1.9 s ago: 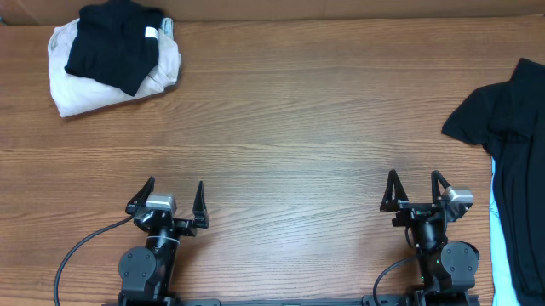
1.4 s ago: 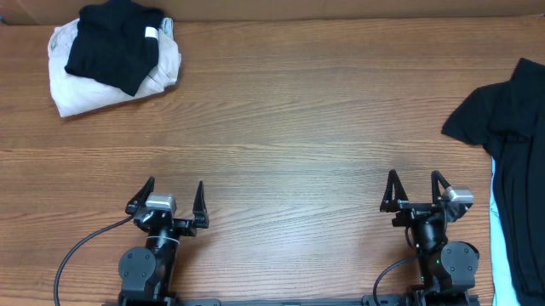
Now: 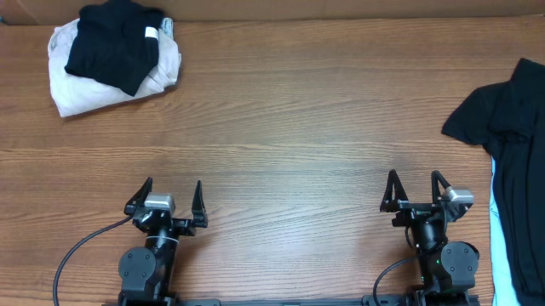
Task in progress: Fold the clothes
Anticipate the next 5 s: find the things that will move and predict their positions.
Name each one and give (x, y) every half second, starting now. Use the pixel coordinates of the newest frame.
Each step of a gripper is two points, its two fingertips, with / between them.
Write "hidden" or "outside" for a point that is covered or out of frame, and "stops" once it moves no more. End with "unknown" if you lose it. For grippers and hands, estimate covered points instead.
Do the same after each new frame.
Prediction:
light blue t-shirt: (521, 225) (521, 225) (521, 225) (521, 225) (521, 225) (521, 225) (521, 225) (521, 225) (521, 225) (521, 225) (511, 221)
robot's left gripper: (152, 179)/(198, 182) (152, 179)/(198, 182) (152, 179)/(198, 182) (137, 171)/(187, 172) (102, 135)/(160, 129) (137, 45)/(192, 47) (194, 75)/(232, 74) (209, 96)/(250, 98) (209, 97)/(250, 100) (209, 93)/(251, 95) (209, 81)/(247, 83)
robot's right gripper: (392, 172)/(433, 172) (392, 172)/(433, 172) (392, 172)/(433, 172) (405, 163)/(448, 162) (428, 100)/(478, 108) (452, 43)/(500, 63) (441, 77)/(478, 94) (442, 108)/(466, 119) (439, 130)/(452, 137) (442, 125)/(452, 131) (443, 129)/(443, 129)

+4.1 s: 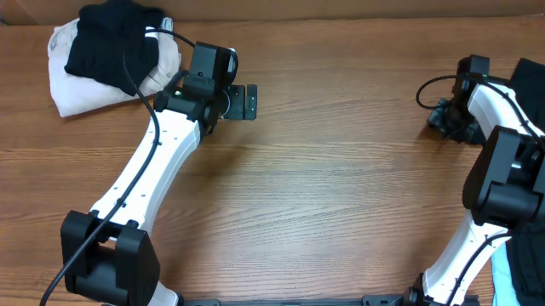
black t-shirt: (515, 166) (515, 166) (498, 164) (467, 161) (442, 159) (417, 157) (402, 156) (402, 156) (402, 156) (402, 155) (404, 150)
light blue t-shirt: (521, 225) (521, 225) (503, 218) (473, 205) (458, 198) (443, 191) (434, 187) stops
robot's left gripper: (209, 97)/(250, 99) (210, 93)/(250, 95) (205, 69)/(245, 70) (166, 47)/(212, 45) (161, 52)/(208, 49) (275, 78)/(314, 94) (348, 111)/(380, 132) (371, 128)/(400, 150) (381, 136)/(394, 146) (379, 146)/(380, 146) (349, 41)/(349, 41)
robot's right gripper: (440, 130)/(451, 136) (447, 127)/(448, 128) (441, 119)/(441, 119) (365, 106)/(365, 106) (340, 119)/(362, 118) (440, 95)/(471, 110) (466, 90)/(494, 109) (467, 88)/(496, 107) (470, 89)/(493, 106) (470, 89)/(494, 105) (468, 95)/(491, 111)

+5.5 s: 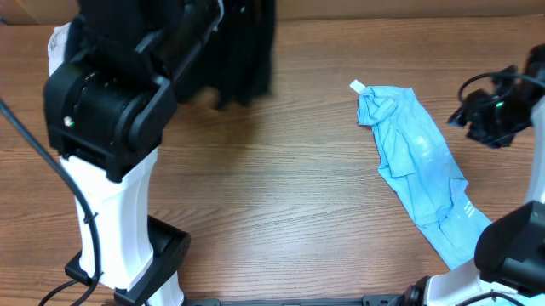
black t-shirt: (228, 44) (262, 94) (308, 76) (244, 89) (271, 89) (270, 89) (268, 89) (269, 88) (270, 87) (281, 95) (305, 115)
light blue t-shirt: (434, 187) (434, 187) (436, 188) (460, 185) (484, 189) stops
robot's right gripper: (447, 123)/(465, 135) (403, 157)/(407, 159) (403, 146)/(405, 148) (448, 132)/(449, 135) (482, 63)/(492, 80) (351, 108)/(368, 111) (306, 117)/(322, 114) (304, 135)/(326, 133) (290, 125)/(312, 122) (367, 103)/(367, 104) (492, 86)/(492, 86)

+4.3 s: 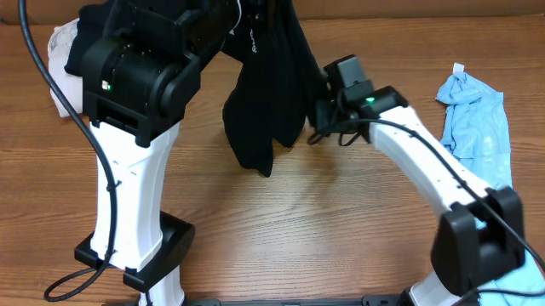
black t-shirt: (271, 87) (295, 107) (319, 128) (317, 134) (251, 133) (311, 182) (316, 139) (317, 130) stops
robot's left gripper: outside outside (154, 30)/(155, 30) (158, 16)/(158, 16) (88, 91)/(88, 91) (168, 51)/(168, 51) (237, 30)/(237, 30) (229, 14)/(269, 17) (193, 54)/(239, 55) (199, 92)/(238, 91) (200, 118)/(241, 116)
robot's right gripper: (326, 119)/(326, 119) (458, 75)/(458, 75) (503, 120)/(503, 120) (486, 110)/(486, 110) (483, 162)/(484, 162) (483, 125)/(483, 125) (418, 81)/(418, 81) (399, 59)/(432, 71) (401, 74)/(436, 90) (354, 109)/(395, 116) (393, 107)/(435, 121)

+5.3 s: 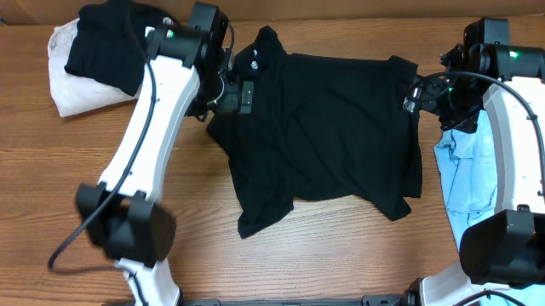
black t-shirt: (317, 130) (317, 130) (317, 130) (317, 130) (317, 130) (317, 130) (317, 130) (309, 136) (299, 139) stops
robot's left gripper: (205, 112)/(248, 111) (196, 136)/(229, 130) (221, 140)/(221, 140) (174, 154)/(174, 154) (192, 130)/(224, 124) (207, 138)/(231, 136) (217, 137)/(228, 137) (206, 164)/(206, 164) (142, 156)/(171, 152) (140, 105)/(187, 89) (208, 167)/(257, 169)
robot's right gripper: (401, 108)/(442, 123) (401, 108)/(442, 123) (401, 108)/(443, 123) (402, 108)/(443, 123) (401, 108)/(443, 123) (401, 109)/(442, 123) (401, 109)/(442, 123) (399, 108)/(440, 122) (397, 104)/(437, 118) (420, 119)/(469, 136) (434, 140)/(485, 160)

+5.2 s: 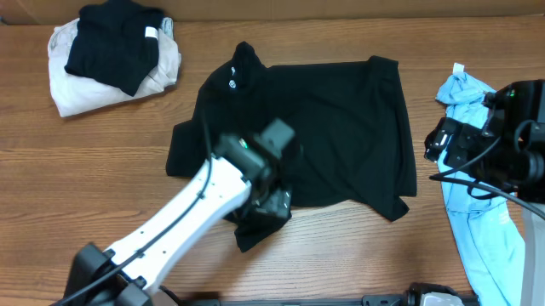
black t-shirt: (295, 139) (295, 139) (297, 136) (301, 128) (302, 123) (302, 121) (302, 120) stops
robot's left gripper: (231, 198)/(275, 207) (234, 236)/(268, 247) (247, 248)/(254, 250) (251, 169)/(252, 169) (248, 132)/(248, 132) (247, 126)/(248, 126) (245, 126)/(246, 126) (228, 125)/(228, 125) stops
robot's right gripper: (426, 142)/(475, 162) (418, 148)/(465, 167) (418, 145)/(464, 165) (406, 156)/(444, 172) (380, 184)/(407, 201) (373, 185)/(394, 199) (390, 189)/(390, 189) (417, 161)/(419, 163) (424, 149)/(435, 158) (383, 163)/(414, 182) (385, 186)/(406, 202)

